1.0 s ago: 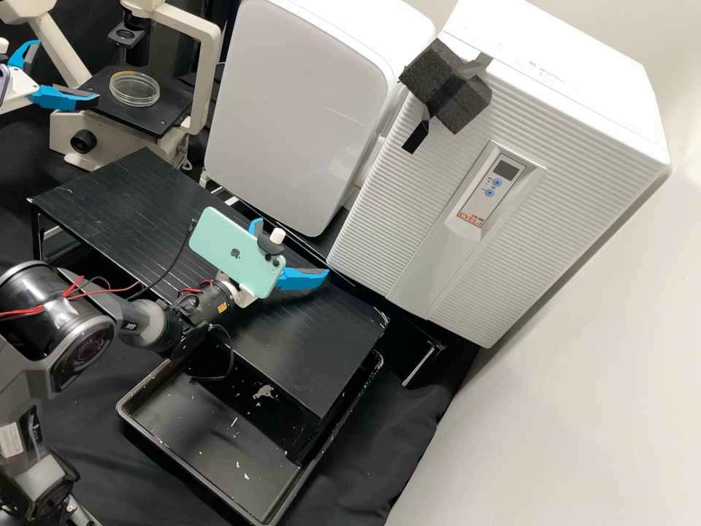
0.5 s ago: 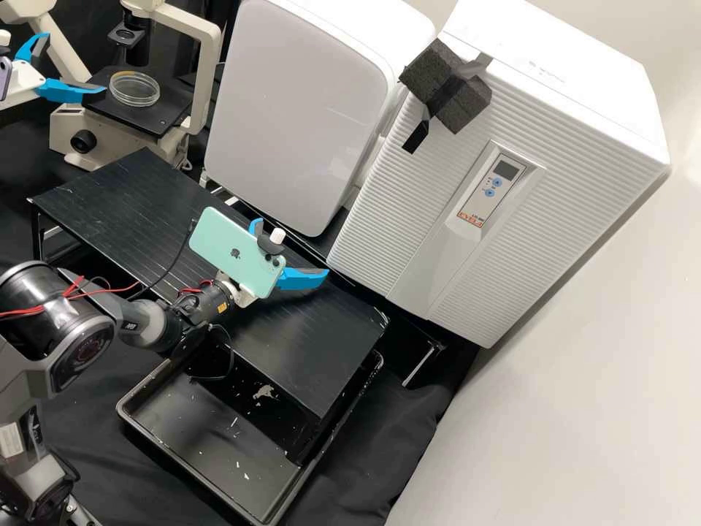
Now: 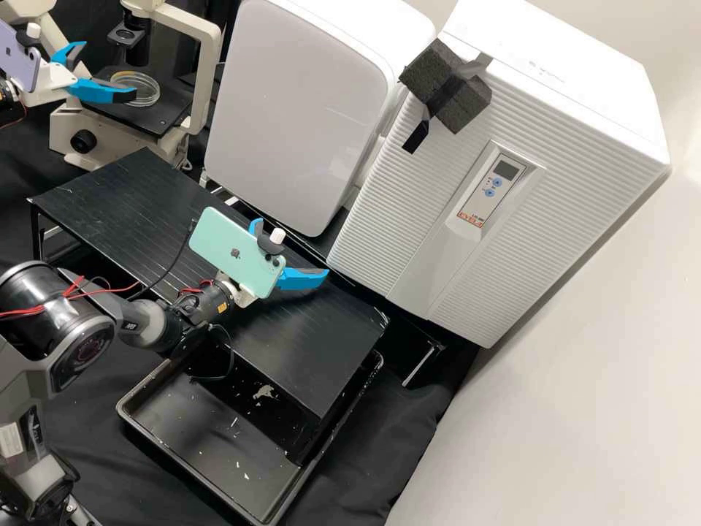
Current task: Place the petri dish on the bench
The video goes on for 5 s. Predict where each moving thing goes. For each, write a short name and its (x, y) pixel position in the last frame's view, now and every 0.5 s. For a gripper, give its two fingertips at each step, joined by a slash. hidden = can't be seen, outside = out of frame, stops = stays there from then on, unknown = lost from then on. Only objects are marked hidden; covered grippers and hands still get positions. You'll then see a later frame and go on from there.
left gripper: (87, 42)/(138, 90) (100, 66)/(149, 111) (102, 62)/(153, 106) (101, 59)/(153, 101) (100, 56)/(153, 97) (104, 58)/(156, 101) (120, 64)/(168, 113) (117, 63)/(166, 111) (114, 61)/(163, 110) (112, 62)/(161, 108) (118, 67)/(161, 106)

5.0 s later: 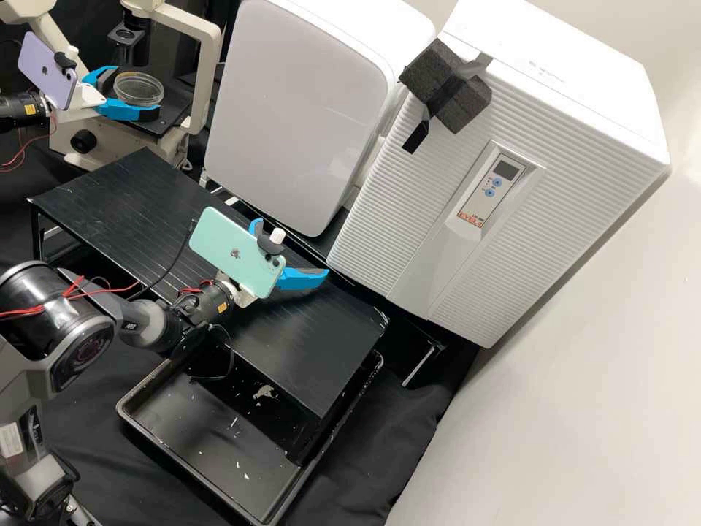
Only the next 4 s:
clear petri dish: (138, 89) (145, 92) (145, 92) (134, 90) (134, 102) (146, 125) (168, 164) (183, 225) (198, 236)
left gripper: (118, 67)/(161, 106) (129, 71)/(161, 102) (130, 71)/(161, 102) (119, 69)/(150, 101) (121, 81)/(148, 114) (136, 102)/(158, 138) (165, 135)/(168, 179) (194, 196)/(176, 243) (211, 211)/(201, 256)

